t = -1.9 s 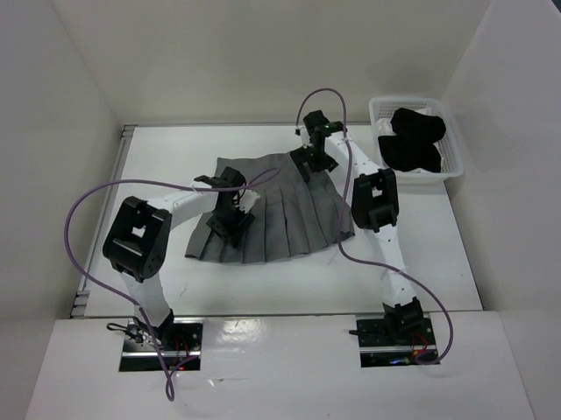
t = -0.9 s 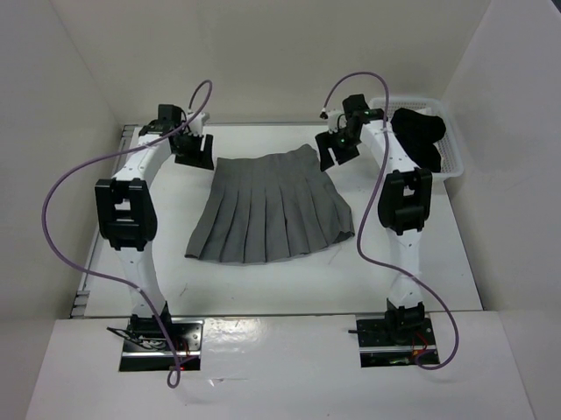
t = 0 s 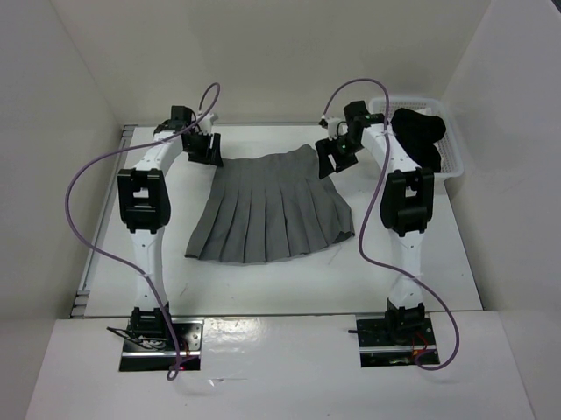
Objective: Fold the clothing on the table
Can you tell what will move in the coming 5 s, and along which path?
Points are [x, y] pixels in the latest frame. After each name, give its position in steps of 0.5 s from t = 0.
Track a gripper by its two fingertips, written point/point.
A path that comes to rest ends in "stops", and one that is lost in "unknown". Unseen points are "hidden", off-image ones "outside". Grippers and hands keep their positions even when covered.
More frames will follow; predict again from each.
grey pleated skirt: [270, 210] [270, 210] [271, 211] [279, 216] [284, 220] [287, 222] [291, 224] [291, 224] [290, 224] [292, 214] [300, 202]
robot's left gripper: [209, 163]/[222, 165] [212, 165]/[223, 166] [222, 169]/[227, 170] [224, 179]/[227, 179] [225, 189]/[228, 189] [229, 192]/[232, 193] [228, 194]/[231, 195] [229, 195]/[232, 196] [233, 189]/[235, 190] [223, 158]/[224, 159] [232, 157]/[244, 160]
robot's right gripper: [320, 177]/[335, 172] [323, 173]/[339, 166] [323, 173]/[339, 167] [317, 160]/[332, 154] [313, 162]/[326, 158] [312, 166]/[325, 162] [317, 163]/[330, 159] [307, 165]/[318, 161] [312, 165]/[312, 165] [327, 157]/[327, 157] [332, 143]/[333, 143]

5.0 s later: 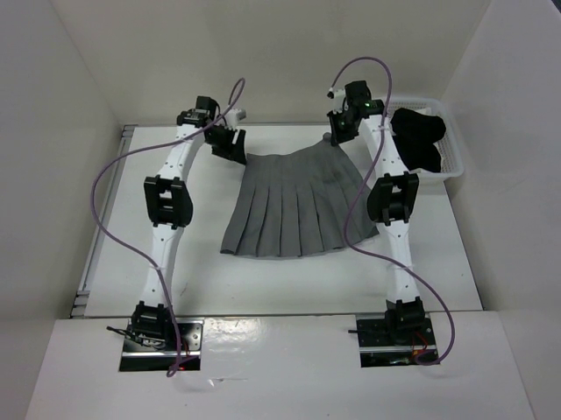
grey pleated skirt: [300, 202] [298, 206] [296, 210] [295, 215] [296, 217] [280, 197] [271, 186] [275, 198] [278, 210] [277, 207] [276, 212]
robot's left gripper: [234, 160]/[247, 163] [244, 167]/[258, 170] [246, 164]/[259, 166] [251, 165]/[259, 166] [255, 170]/[255, 170] [238, 135]/[238, 135] [230, 139]/[230, 139] [230, 167]/[230, 167] [223, 179]/[223, 179] [224, 153]/[224, 153] [226, 161]/[226, 161]
robot's right gripper: [332, 144]/[333, 144] [323, 153]/[324, 153] [321, 158]/[322, 158] [321, 162]/[322, 162] [322, 159]/[322, 159] [327, 150]/[328, 150] [334, 149]/[335, 149] [339, 165]/[340, 165] [332, 173]/[333, 172] [333, 170]/[334, 170] [330, 185]/[331, 184]

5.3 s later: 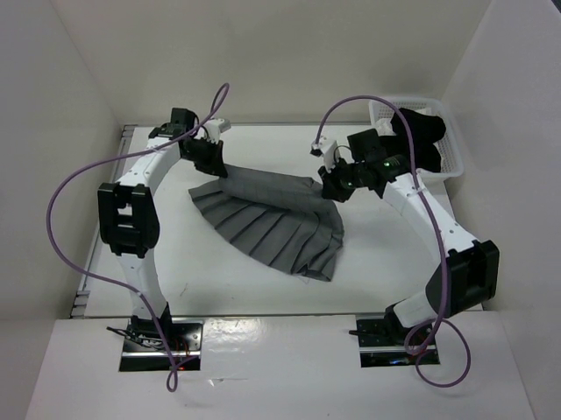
grey pleated skirt: [275, 220] [264, 223] [254, 227] [248, 227] [241, 228] [239, 228] [239, 228] [239, 228] [239, 228] [254, 219] [274, 205]
robot's left gripper: [225, 175]/[225, 175] [218, 174]/[218, 174] [214, 179]/[214, 179] [206, 180]/[206, 180] [181, 185]/[195, 190] [157, 184]/[184, 190] [180, 191]/[204, 197] [175, 196]/[200, 202] [179, 202]/[204, 208] [180, 206]/[205, 214] [183, 211]/[207, 219]
robot's right gripper: [325, 195]/[325, 194] [309, 215]/[309, 214] [289, 239]/[290, 238] [277, 267]/[277, 257] [284, 260]/[286, 250] [284, 251]/[287, 240] [269, 247]/[282, 226] [267, 254]/[284, 233] [272, 261]/[288, 241] [288, 246]/[307, 229] [313, 225]/[333, 209]

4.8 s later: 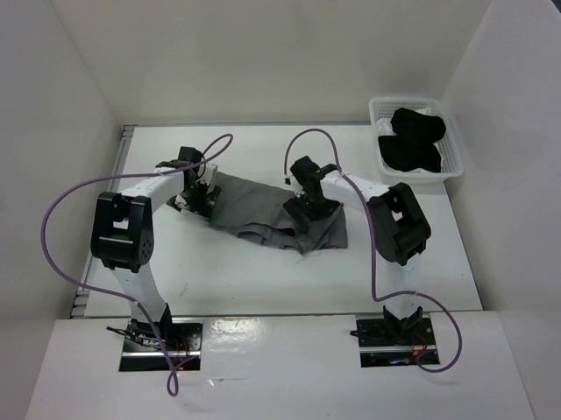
grey pleated skirt: [266, 213] [277, 204] [277, 211] [273, 225] [273, 243] [271, 245] [273, 241] [273, 241] [274, 241] [275, 242] [275, 245]
robot's left gripper: [182, 211]/[206, 219] [185, 210]/[209, 219] [195, 191]/[218, 200] [193, 196]/[216, 205] [190, 194]/[213, 204] [191, 198]/[214, 208] [200, 200]/[220, 211] [215, 192]/[231, 203] [221, 193]/[233, 206] [233, 216]/[233, 216] [224, 217]/[224, 217]
robot's right gripper: [307, 231]/[328, 216] [312, 223]/[332, 205] [300, 236]/[316, 216] [294, 253]/[306, 230] [295, 279]/[296, 253] [311, 264]/[306, 237] [277, 219]/[281, 189] [323, 213]/[337, 190] [331, 210]/[347, 188] [329, 211]/[346, 190] [314, 238]/[326, 216]

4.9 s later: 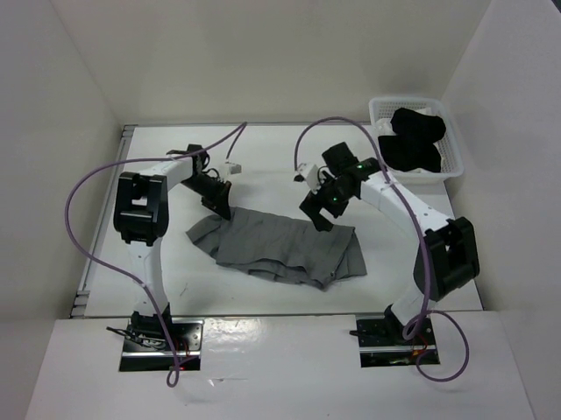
grey pleated skirt: [277, 247] [268, 241] [258, 234] [257, 229] [254, 217] stops
robot's left gripper: [229, 218]/[229, 218] [219, 216]/[219, 216] [210, 212]/[210, 212] [206, 215]/[206, 215] [206, 216]/[206, 216] [208, 218]/[208, 218] [209, 219]/[209, 219] stops
robot's right gripper: [318, 229]/[331, 207] [313, 259]/[322, 240] [316, 271]/[324, 253] [319, 249]/[332, 230] [321, 215]/[337, 197] [332, 196]/[351, 185] [336, 198]/[351, 195] [322, 194]/[335, 191] [312, 194]/[323, 191] [312, 197]/[318, 195] [315, 200]/[316, 199]

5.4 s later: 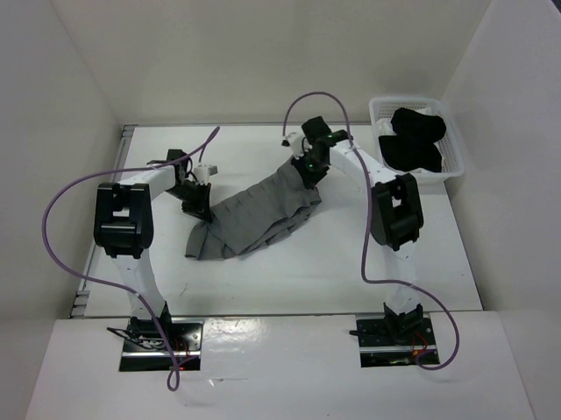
grey pleated skirt: [256, 213] [243, 221] [239, 224] stops
robot's left gripper: [211, 221]/[211, 221] [212, 219]/[212, 219] [212, 219]/[212, 219] [212, 218]/[212, 218] [202, 215]/[216, 216] [144, 183]/[170, 184] [114, 202]/[145, 199] [117, 213]/[148, 209] [118, 214]/[149, 210] stops
robot's right gripper: [307, 187]/[308, 186] [272, 190]/[273, 189] [235, 207]/[236, 206] [211, 227]/[215, 211] [243, 228]/[247, 211] [267, 216]/[275, 199] [244, 210]/[256, 192] [212, 213]/[224, 193] [215, 218]/[227, 197] [248, 186]/[265, 165] [252, 207]/[267, 186]

